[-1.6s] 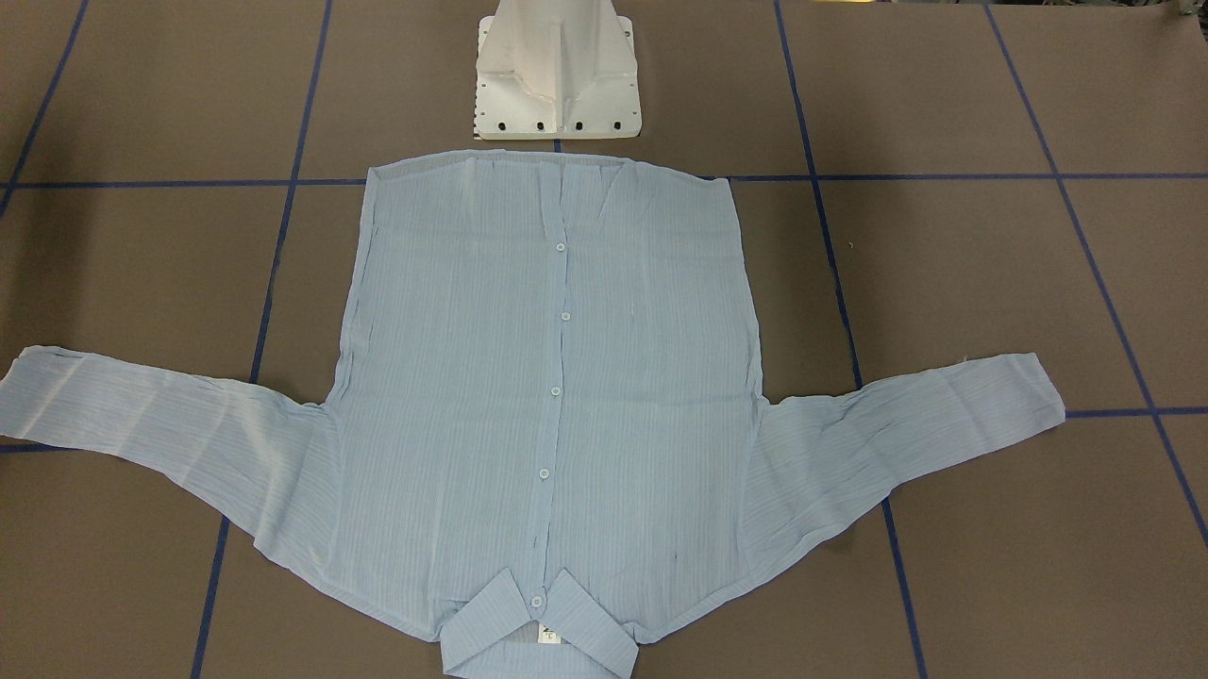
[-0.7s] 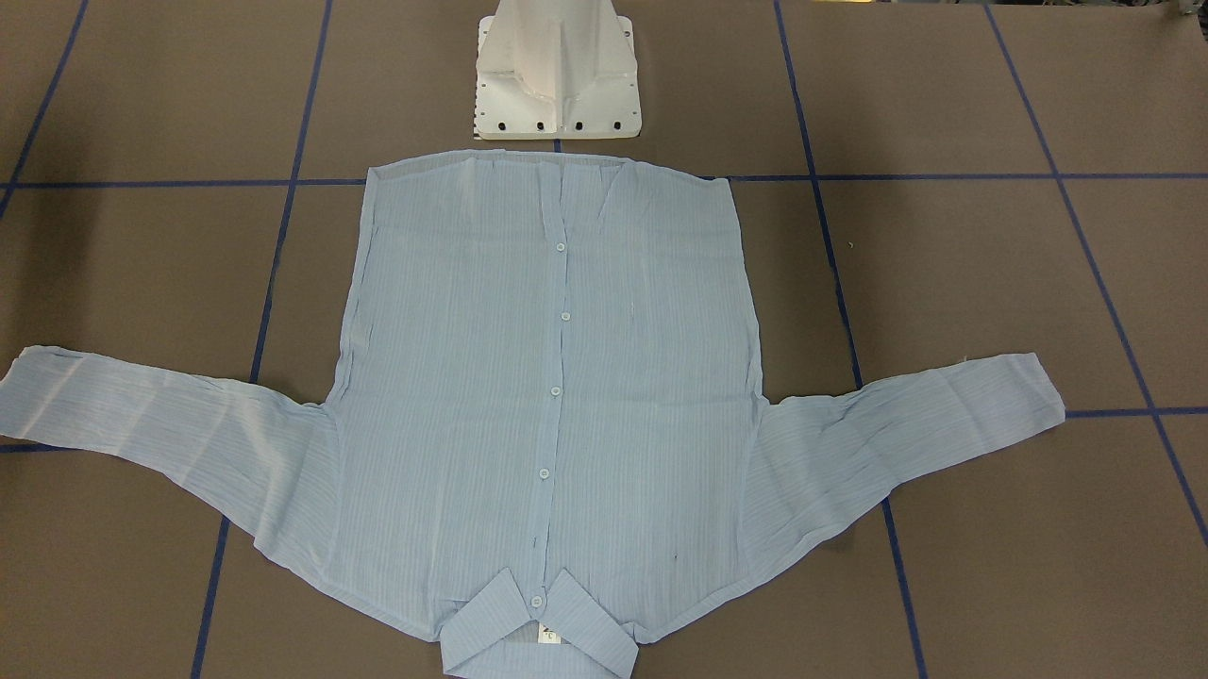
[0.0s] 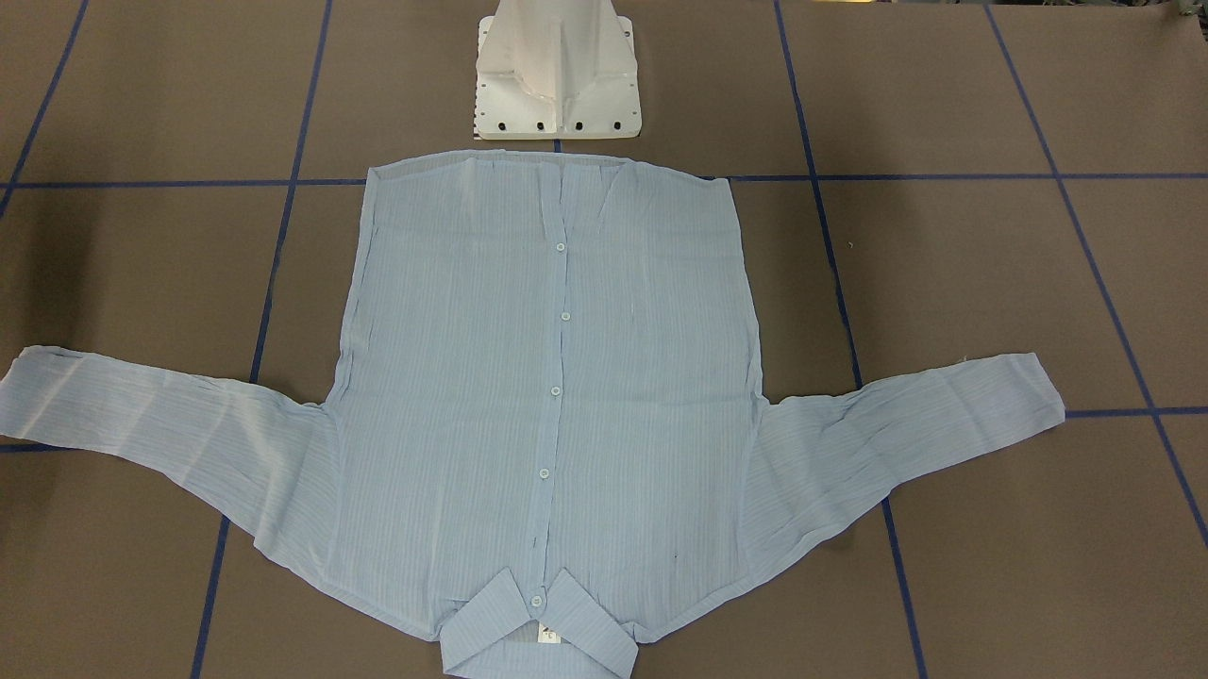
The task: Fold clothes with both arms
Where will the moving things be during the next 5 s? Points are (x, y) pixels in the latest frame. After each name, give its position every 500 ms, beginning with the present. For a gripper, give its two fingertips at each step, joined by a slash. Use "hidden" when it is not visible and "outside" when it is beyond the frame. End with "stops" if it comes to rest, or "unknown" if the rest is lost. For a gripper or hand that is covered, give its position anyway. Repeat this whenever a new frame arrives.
light blue button-up shirt: (542, 409) (542, 409) (542, 409) (542, 409) (542, 409) (542, 409) (542, 409) (543, 409) (543, 409) (557, 409) (569, 409)
robot's right gripper: outside outside outside (16, 412)/outside (18, 412)/outside (13, 414)/outside (10, 415)/outside outside (9, 412)/(9, 412) (129, 375)/(128, 374) (400, 388)/(399, 388)

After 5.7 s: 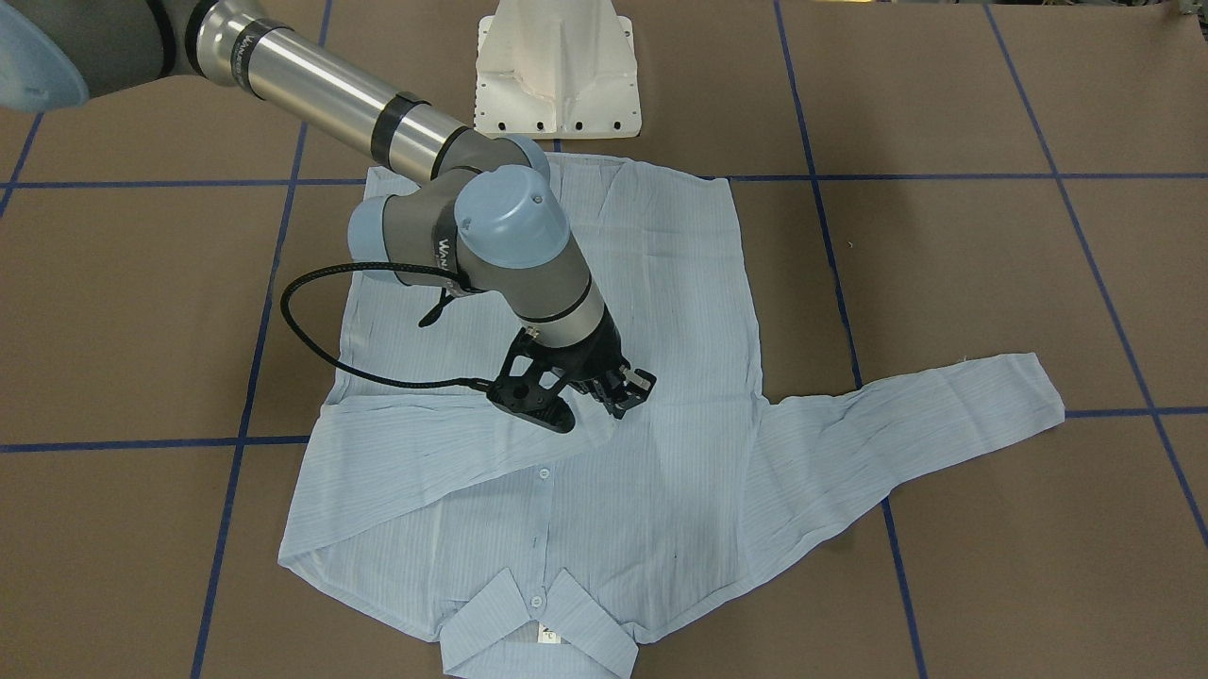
robot's left gripper: outside outside outside/(1164, 233) (1202, 321)/(1133, 313) (1117, 378)/(1055, 368) (1084, 402)/(1027, 395) (1072, 411)/(1033, 407) (1068, 413)/(1048, 412) (1066, 422)/(1066, 422) (1079, 424)/(1057, 423) (1088, 421)/(1048, 421)
robot's right gripper: (618, 413)/(618, 412) (638, 427)/(636, 426) (689, 440)/(643, 421) (643, 414)/(580, 387) (494, 387)/(441, 361) (393, 381)/(342, 356) (378, 383)/(328, 358) stops

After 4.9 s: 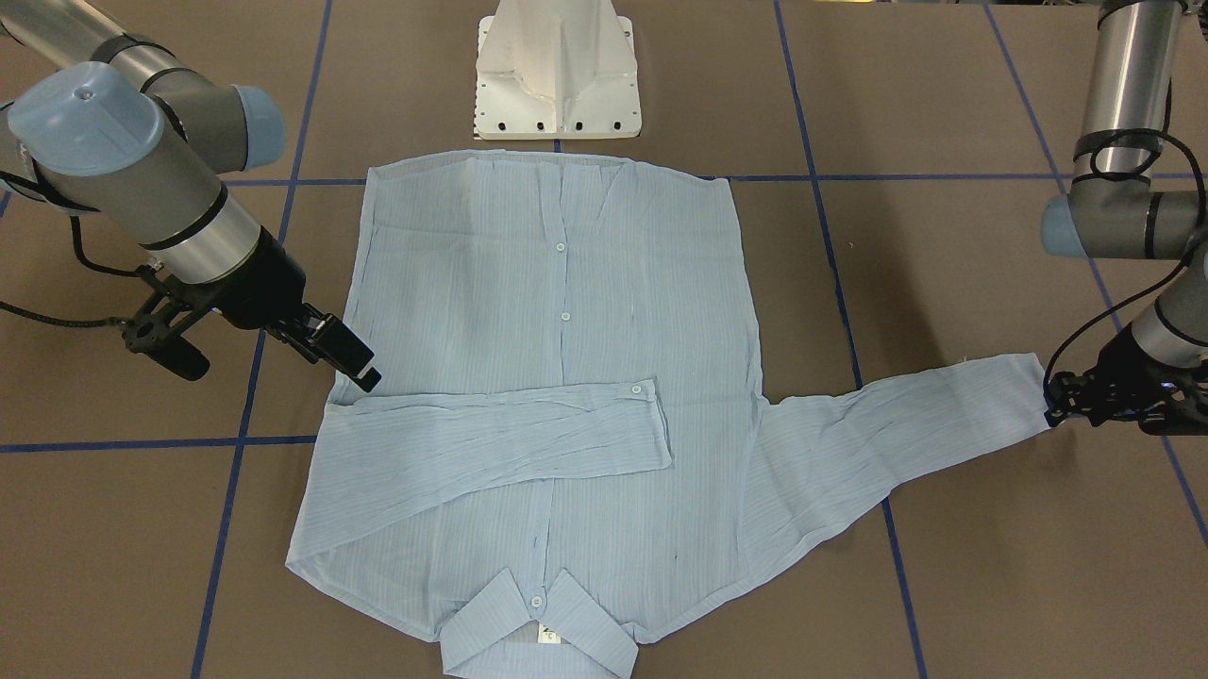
light blue button-up shirt: (587, 409) (587, 409) (587, 409) (586, 409) (586, 409) (584, 409) (570, 408) (557, 408) (545, 409) stops
robot's left gripper: (1089, 421)/(1048, 421) (1084, 419)/(1046, 419) (1082, 417)/(1046, 417) (1075, 416)/(1042, 415) (1067, 415)/(1042, 415) (1035, 409)/(1035, 409) (907, 385)/(906, 385) (652, 372)/(651, 372) (499, 386)/(498, 386) (461, 398)/(460, 398) (454, 392)/(416, 399)
robot's right gripper: (374, 385)/(323, 360) (374, 384)/(323, 359) (373, 384)/(323, 359) (372, 383)/(322, 358) (372, 383)/(322, 358) (371, 384)/(321, 358) (310, 392)/(258, 370) (207, 396)/(151, 379) (182, 394)/(125, 377) stops

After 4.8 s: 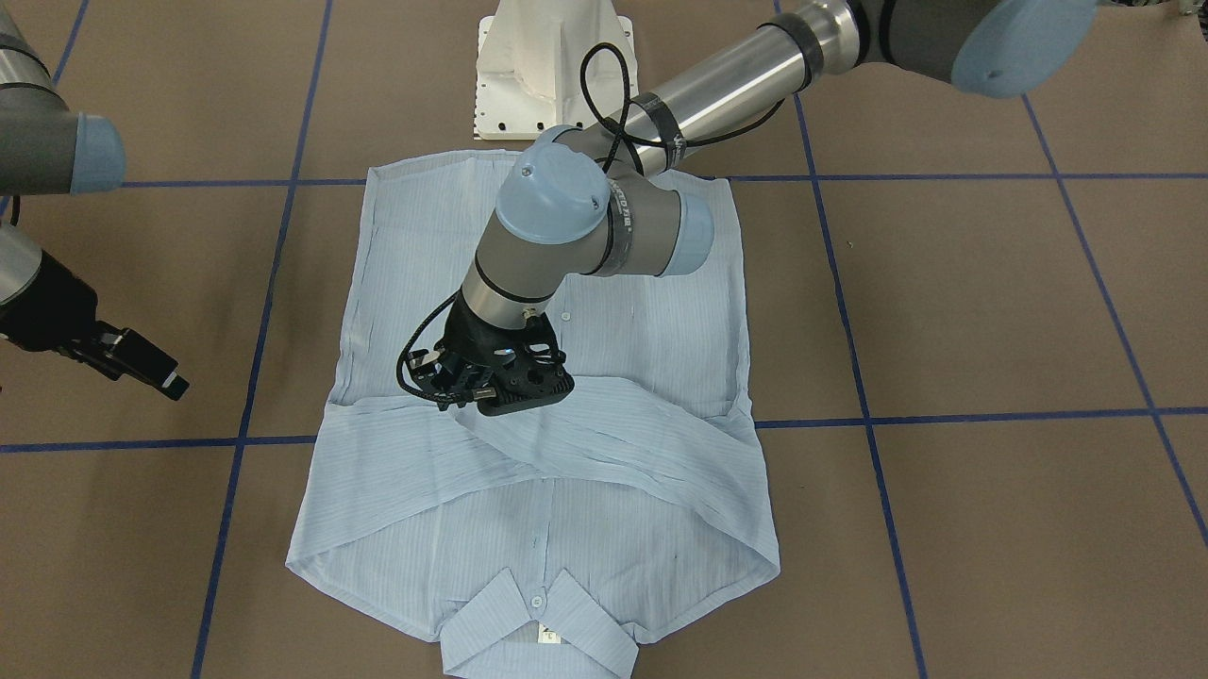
robot's left gripper: (452, 403)/(445, 404) (466, 368)/(403, 379) (559, 332)/(503, 335) (661, 273)/(599, 258) (692, 253)/(630, 237) (697, 254)/(636, 240) (704, 257)/(644, 244) (706, 258)/(646, 246) (709, 259)/(650, 247) (731, 258)/(675, 252) (753, 214)/(709, 217)
robot's right gripper: (182, 393)/(125, 375) (207, 377)/(153, 359) (289, 285)/(238, 271) (366, 220)/(323, 203) (390, 195)/(355, 172) (388, 186)/(357, 163) (396, 185)/(365, 163) (389, 186)/(367, 170) (381, 180)/(377, 178) stops

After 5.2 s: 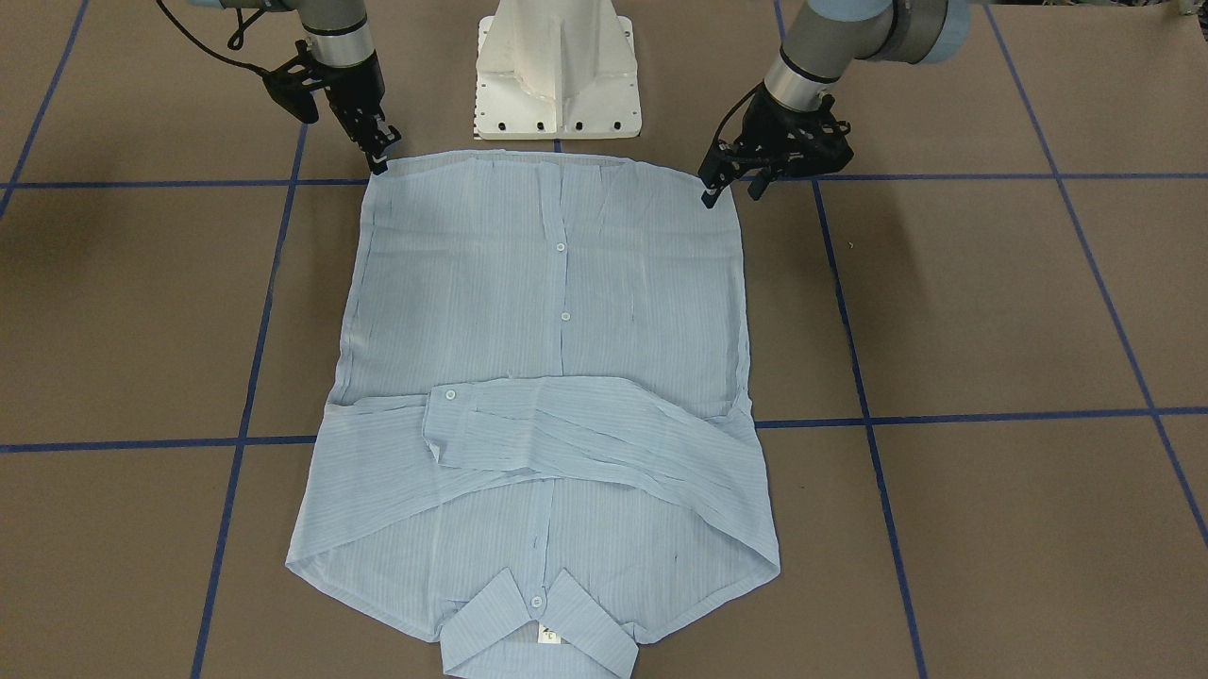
light blue button-up shirt: (544, 409) (544, 409) (544, 409) (544, 409) (544, 409) (544, 409) (544, 409) (542, 408) (540, 400) (538, 389) (535, 377)
robot's left gripper: (748, 198)/(706, 205) (740, 178)/(701, 190) (736, 181)/(710, 190) (731, 184)/(714, 190) (730, 183)/(713, 189) (727, 181)/(712, 186) (718, 182)/(716, 182) (709, 171)/(709, 172) (682, 117)/(682, 117) (678, 91)/(678, 91) (715, 144)/(715, 144)
robot's right gripper: (380, 174)/(380, 174) (380, 175)/(380, 175) (381, 174)/(381, 174) (381, 174)/(381, 174) (381, 174)/(381, 174) (381, 173)/(381, 173) (381, 174)/(381, 174) (380, 170)/(380, 170) (360, 138)/(359, 138) (352, 116)/(352, 115) (345, 149)/(345, 149)

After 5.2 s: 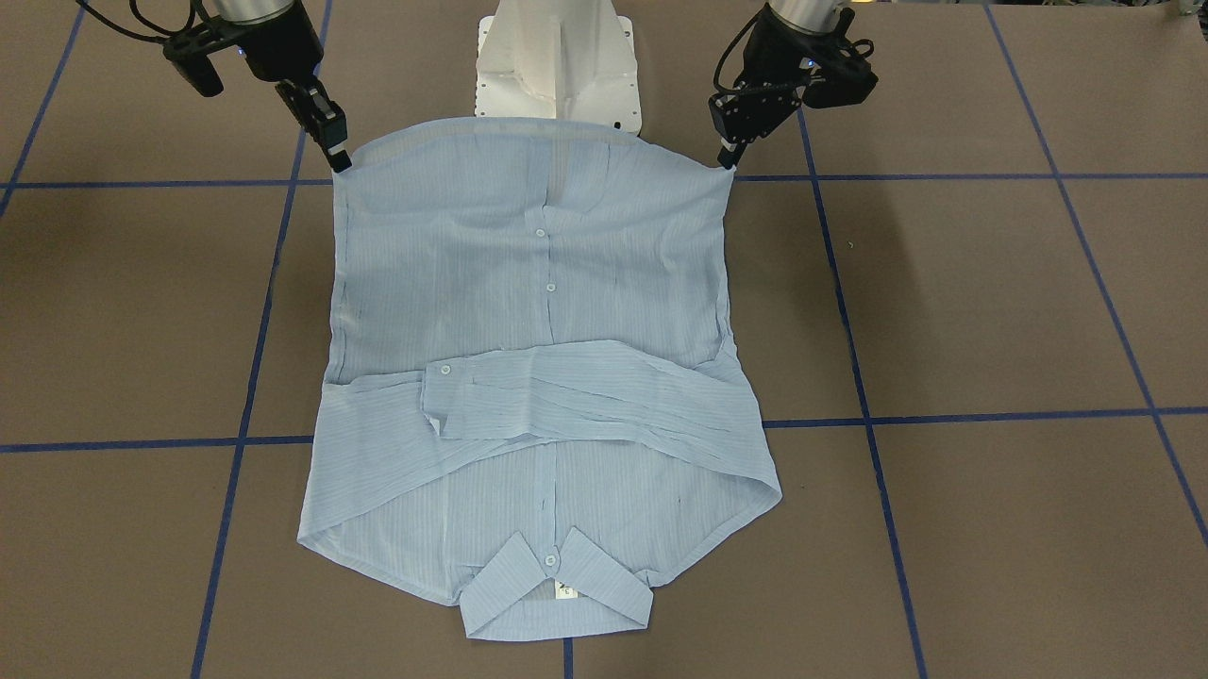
light blue button-up shirt: (534, 373) (534, 412) (535, 439) (537, 447) (538, 454) (540, 461) stops
robot's left gripper: (725, 169)/(725, 169) (724, 243)/(724, 243) (745, 332)/(745, 332) (767, 391)/(767, 391) (782, 459)/(782, 459) (791, 498)/(790, 498) (789, 513)/(789, 513) (789, 513)/(787, 513) (796, 485)/(767, 494) (807, 475)/(778, 484) (811, 474)/(782, 482)
robot's right gripper: (344, 172)/(343, 172) (316, 259)/(315, 259) (316, 347)/(316, 347) (307, 407)/(307, 407) (300, 477)/(299, 477) (295, 509)/(295, 509) (300, 521)/(300, 521) (314, 522)/(305, 510) (322, 469)/(282, 426) (335, 363)/(296, 325) (349, 365)/(311, 327)

